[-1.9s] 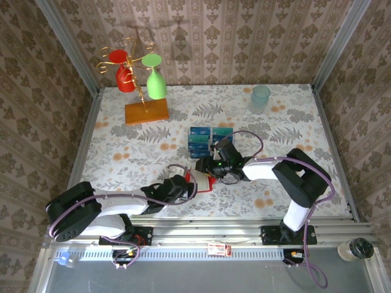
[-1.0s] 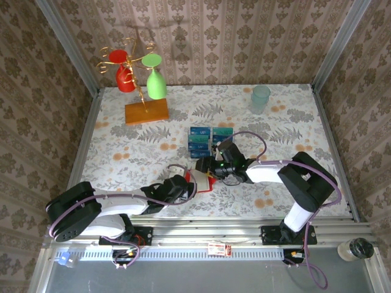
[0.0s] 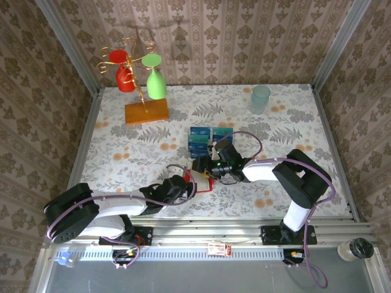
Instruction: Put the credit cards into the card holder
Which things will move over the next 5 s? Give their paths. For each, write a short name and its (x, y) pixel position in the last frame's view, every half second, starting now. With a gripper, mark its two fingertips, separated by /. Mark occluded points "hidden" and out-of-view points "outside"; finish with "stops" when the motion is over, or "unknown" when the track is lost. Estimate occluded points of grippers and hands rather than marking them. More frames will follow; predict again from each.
robot's left gripper: (179, 181)/(193, 184) (169, 173)/(189, 175) (148, 172)/(168, 167) (148, 173)/(167, 168) (154, 170)/(174, 166) (157, 169)/(177, 165) (157, 173)/(177, 170) (157, 179)/(177, 176) (157, 178)/(177, 177) (158, 177)/(179, 176) (160, 175)/(181, 176)
robot's right gripper: (191, 168)/(199, 172) (186, 171)/(195, 175) (176, 170)/(186, 174) (176, 174)/(185, 178) (177, 174)/(186, 178) (184, 179)/(185, 180) (184, 180)/(186, 181) (193, 173)/(197, 174) (210, 171)/(220, 172) (223, 171)/(223, 171) (230, 175)/(230, 175)

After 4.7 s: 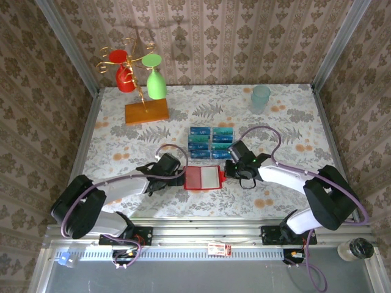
robot's left gripper: (159, 176)/(180, 176) (162, 174)/(183, 174) (176, 162)/(197, 163) (167, 176)/(188, 178) (167, 175)/(188, 177) (166, 176)/(187, 177) stops
robot's right gripper: (228, 172)/(228, 172) (229, 174)/(229, 174) (228, 174)/(228, 174) (228, 174)/(228, 174) (220, 158)/(228, 159) (204, 147)/(213, 144) (197, 154)/(203, 148) (198, 152)/(204, 147) (201, 151)/(202, 150) (204, 149)/(204, 149) (201, 142)/(201, 142)

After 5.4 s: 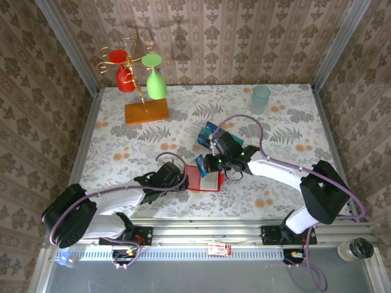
blue credit card: (201, 165) (197, 170) (195, 174) (198, 171) (205, 166) (205, 169) (205, 172) (204, 171) (204, 172) stops
robot's left gripper: (163, 179)/(183, 178) (162, 180)/(182, 180) (159, 178)/(180, 178) (163, 176)/(184, 177) (168, 172)/(189, 173) (167, 174)/(188, 176) stops
robot's right gripper: (205, 164)/(205, 164) (201, 169)/(201, 169) (197, 172)/(197, 172) (199, 168)/(199, 168) (214, 170)/(214, 170) (210, 171)/(210, 171) (208, 171)/(208, 171) (207, 171)/(207, 171) (207, 172)/(207, 172) stops

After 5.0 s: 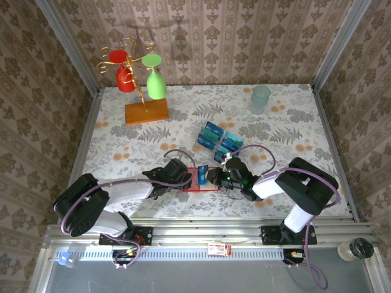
blue credit card: (203, 175) (203, 176) (203, 177) (203, 178) (201, 179) (200, 179) (200, 179) (197, 179) (193, 179) stops
robot's right gripper: (206, 175)/(206, 175) (207, 176)/(207, 176) (208, 177)/(208, 177) (207, 179)/(207, 179) (201, 176)/(205, 178) (207, 170)/(210, 171) (204, 176)/(206, 176) (199, 178)/(201, 178) (195, 177)/(197, 177) stops

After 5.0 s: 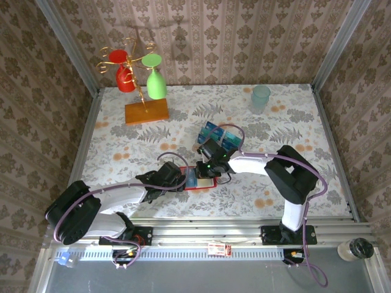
robot's left gripper: (159, 178)/(180, 179) (158, 176)/(179, 177) (156, 178)/(176, 178) (155, 178)/(176, 178) (155, 178)/(176, 178) (155, 178)/(176, 178) (155, 177)/(176, 177) (156, 177)/(177, 177) (160, 167)/(180, 166) (172, 167)/(193, 168) (181, 175)/(202, 177)
robot's right gripper: (197, 175)/(198, 175) (196, 176)/(197, 176) (200, 179)/(200, 179) (197, 177)/(197, 177) (192, 179)/(192, 179) (203, 173)/(207, 173) (210, 168)/(218, 168) (219, 171)/(219, 171) (225, 177)/(229, 178) (218, 167)/(221, 168) (213, 172)/(214, 173)

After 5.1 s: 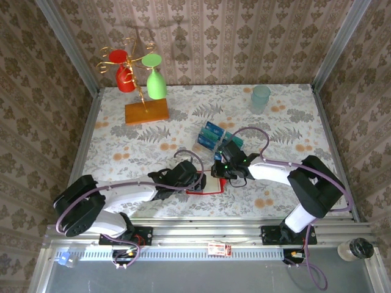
robot's left gripper: (181, 176)/(201, 178) (181, 177)/(202, 180) (184, 176)/(205, 179) (186, 178)/(202, 180) (185, 177)/(202, 180) (186, 177)/(202, 180) (181, 175)/(201, 178) (162, 170)/(182, 169) (158, 173)/(179, 171) (161, 175)/(181, 174) (171, 176)/(191, 177)
robot's right gripper: (213, 172)/(214, 173) (211, 175)/(211, 175) (208, 174)/(209, 175) (207, 174)/(209, 175) (207, 169)/(213, 170) (204, 171)/(210, 172) (201, 170)/(207, 172) (191, 180)/(198, 181) (187, 180)/(193, 182) (191, 167)/(197, 170) (209, 149)/(217, 150)

